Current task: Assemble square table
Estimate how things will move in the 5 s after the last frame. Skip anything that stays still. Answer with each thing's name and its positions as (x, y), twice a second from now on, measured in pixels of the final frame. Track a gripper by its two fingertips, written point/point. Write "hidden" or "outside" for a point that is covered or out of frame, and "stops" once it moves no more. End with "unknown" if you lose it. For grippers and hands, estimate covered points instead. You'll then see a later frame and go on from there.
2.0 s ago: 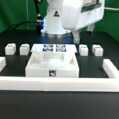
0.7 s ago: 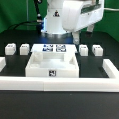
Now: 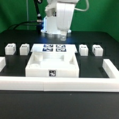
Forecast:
white square tabletop: (53, 64) (53, 64) (53, 64) (53, 64) (54, 65) (54, 65) (58, 66) (75, 68) (83, 69) stops
gripper: (64, 39)/(65, 33) (63, 40)/(62, 34) (54, 53)/(53, 45) (51, 60)/(51, 52) (51, 57)/(51, 55) (51, 56)/(51, 56) (54, 57)/(54, 56) (75, 60)/(75, 59) (81, 62)/(81, 61) (82, 64)/(80, 58) (82, 66)/(79, 57)

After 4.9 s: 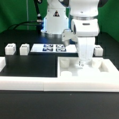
gripper: (82, 66)/(79, 57) (82, 65)/(79, 57) (89, 50)/(94, 44) (97, 47)/(107, 44) (97, 47)/(112, 45) (97, 46)/(113, 45) (92, 43)/(107, 43) (92, 44)/(106, 44) (93, 48)/(108, 49) (94, 49)/(106, 50) (97, 49)/(103, 50)

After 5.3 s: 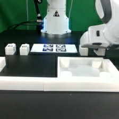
white table leg: (99, 50) (97, 41) (97, 31) (101, 28) (105, 28) (107, 30) (108, 43) (109, 52) (109, 57) (109, 61) (108, 62)
gripper: (97, 49)/(103, 50) (91, 32)/(99, 32) (93, 31)/(101, 31) (97, 24)/(106, 23) (98, 26)/(108, 25) (101, 23)/(112, 22) (100, 36)/(110, 35) (103, 46)/(113, 45) (102, 52)/(112, 51) (103, 56)/(113, 55) (102, 56)/(112, 55)

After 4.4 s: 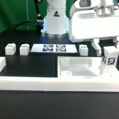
gripper: (103, 55)/(113, 54) (102, 56)/(112, 55) (101, 57)/(111, 56) (102, 57)/(112, 56) (98, 58)/(115, 57) (95, 58)/(117, 57) (95, 58)/(117, 57) (97, 50)/outside (93, 51)/(116, 48) (93, 54)/(117, 52) (98, 59)/outside

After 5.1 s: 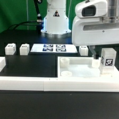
gripper: (98, 59)/outside (103, 58)/(114, 58) (104, 58)/(114, 60) (105, 58)/(110, 61) (106, 58)/(110, 61) (100, 56)/(118, 62) (93, 58)/(118, 59) (98, 58)/(113, 59) (99, 58)/(108, 60) (101, 57)/(104, 60) (100, 55)/(106, 60)

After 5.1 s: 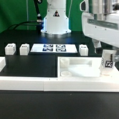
gripper: (100, 54)/(110, 60) (96, 55)/(117, 59) (92, 57)/(116, 57) (98, 56)/(110, 57) (102, 56)/(110, 58) (105, 56)/(106, 59) (104, 55)/(118, 62) (98, 57)/outside (95, 60)/(117, 62) (101, 60)/(111, 62) (104, 59)/(110, 63)

